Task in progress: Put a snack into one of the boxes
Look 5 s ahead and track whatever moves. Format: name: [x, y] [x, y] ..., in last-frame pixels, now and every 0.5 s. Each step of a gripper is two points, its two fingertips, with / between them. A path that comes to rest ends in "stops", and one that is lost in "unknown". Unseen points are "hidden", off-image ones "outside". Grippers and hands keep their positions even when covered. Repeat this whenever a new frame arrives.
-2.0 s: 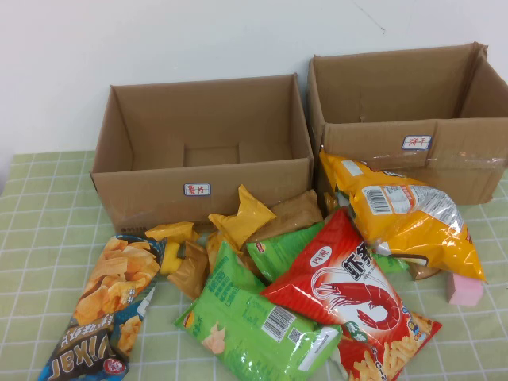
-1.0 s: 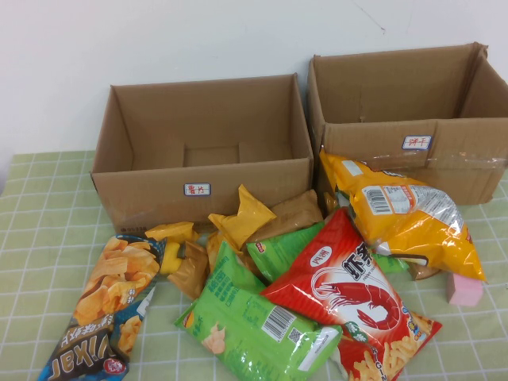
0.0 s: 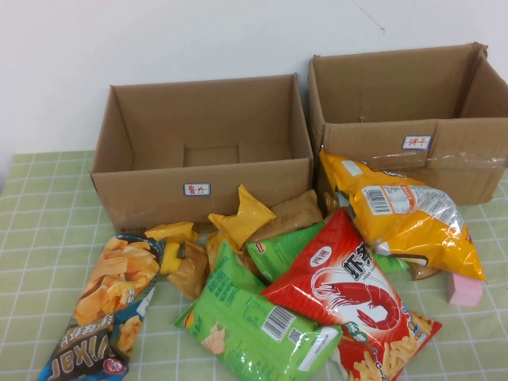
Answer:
blue Vikar chip bag: [105, 311] [105, 311] [105, 311] [105, 311] [105, 311] [105, 312] [105, 312] [102, 296] [96, 269] [91, 241] [126, 155]
robot's left gripper: outside outside [11, 338]/[11, 338] [50, 305]/[50, 305] [46, 273]/[46, 273] [64, 300]/[64, 300] [98, 286]/[136, 317] [114, 285]/[147, 316] [116, 294]/[127, 305] [94, 261]/[99, 264] [120, 72]/[126, 74]

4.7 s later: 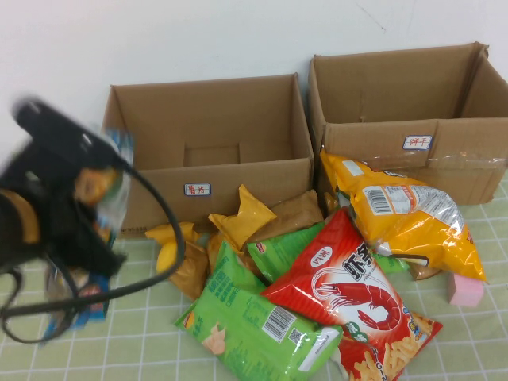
blue Vikar chip bag: [89, 230] [150, 105] [180, 110] [184, 146] stops
robot's left gripper: [87, 206]/[93, 209] [144, 36]/[150, 37] [163, 78]/[195, 76] outside outside outside outside outside outside outside outside
robot's right gripper: outside outside outside outside outside outside outside [497, 235]/[498, 234] [446, 210]/[469, 192] [420, 201]/[447, 173] [403, 206]/[431, 182]

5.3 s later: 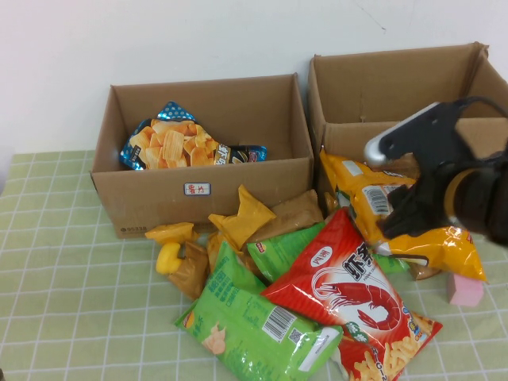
large yellow chip bag: [405, 215] [405, 215] [405, 215] [405, 215] [406, 216] [410, 203] [413, 193] [337, 73] [291, 80] [253, 119] [248, 121]
robot's right gripper: [398, 200]/[431, 181] [380, 352]/[382, 341] [389, 252]/[395, 246] [361, 261]/[385, 226] [363, 248]/[384, 211] [389, 213]/[408, 193] [413, 178]/[415, 177] [381, 38]/[382, 37] [243, 14]/[244, 14] [254, 47]/[291, 47] outside

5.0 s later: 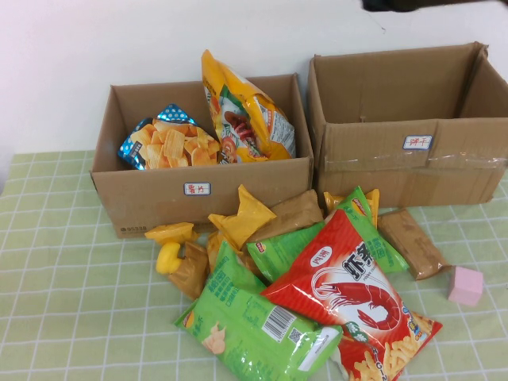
robot's right gripper: outside [459, 13]/[459, 13] outside outside outside outside outside outside outside stops

